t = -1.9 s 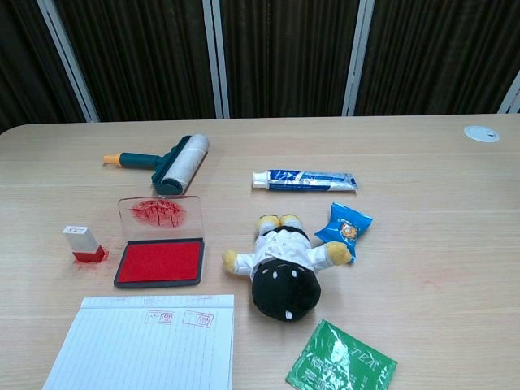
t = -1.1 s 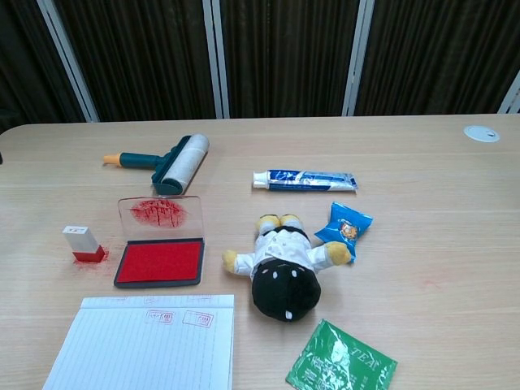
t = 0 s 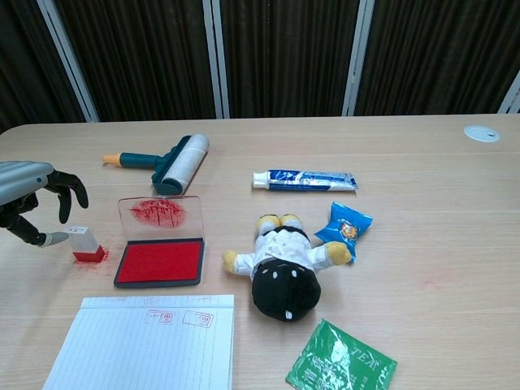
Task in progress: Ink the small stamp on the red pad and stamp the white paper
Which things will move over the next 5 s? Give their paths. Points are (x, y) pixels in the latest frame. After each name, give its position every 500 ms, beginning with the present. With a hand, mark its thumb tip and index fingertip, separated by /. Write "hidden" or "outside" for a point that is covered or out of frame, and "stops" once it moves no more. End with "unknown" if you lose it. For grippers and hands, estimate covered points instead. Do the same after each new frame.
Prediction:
small white and red stamp: (84, 245) (85, 245) (89, 243) (89, 242) (89, 242) (88, 242) (90, 231) (113, 226) (151, 238) (160, 246) (162, 247)
five-fingered robot hand: (67, 236)/(63, 222) (76, 232)/(71, 223) (79, 231)/(73, 227) (77, 231)/(71, 225) (77, 234)/(72, 226) (78, 233)/(73, 225) (80, 223)/(77, 214) (101, 220)/(101, 210) (141, 231)/(140, 221) (153, 240)/(151, 231) (156, 244)/(154, 233)

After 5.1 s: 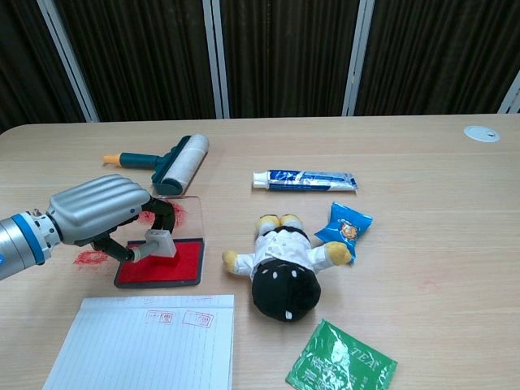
small white and red stamp: (162, 247) (161, 246) (156, 239) (131, 252) (106, 293) (113, 304) (116, 310) (116, 310) (115, 310) (119, 277) (157, 294)
five-fingered robot hand: (156, 245)/(154, 233) (156, 244)/(155, 232) (148, 236)/(148, 222) (121, 250)/(124, 234) (95, 290)/(97, 273) (103, 302)/(104, 285) (107, 310)/(108, 293) (108, 312)/(111, 294) (109, 313)/(111, 295) (111, 279)/(114, 259) (149, 296)/(152, 275)

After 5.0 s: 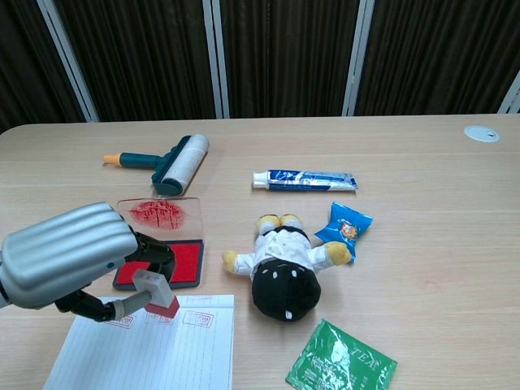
small white and red stamp: (157, 294) (181, 319) (187, 329) (187, 331) (187, 331) (187, 331) (178, 321) (152, 258) (78, 214) (47, 228) (65, 241)
five-fingered robot hand: (149, 296)/(152, 275) (175, 322)/(176, 300) (180, 332)/(182, 310) (181, 335)/(184, 313) (182, 337)/(184, 314) (183, 338)/(185, 314) (173, 326)/(175, 302) (146, 265)/(149, 239) (74, 219)/(74, 196) (44, 231)/(44, 211) (63, 243)/(64, 225)

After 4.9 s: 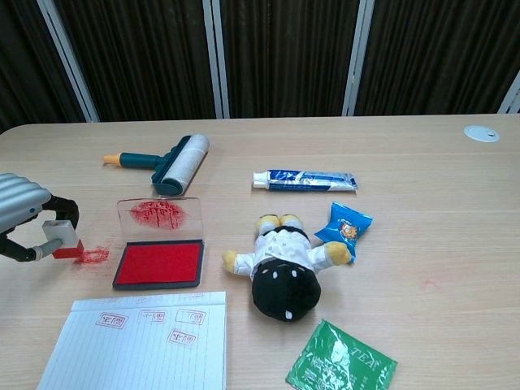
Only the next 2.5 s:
small white and red stamp: (63, 240) (73, 246) (71, 251) stops
five-fingered robot hand: (61, 242)/(62, 223) (70, 249)/(71, 231) (68, 258)/(69, 241) (64, 258)/(71, 234) (44, 246)/(62, 196) (3, 202)/(29, 97)

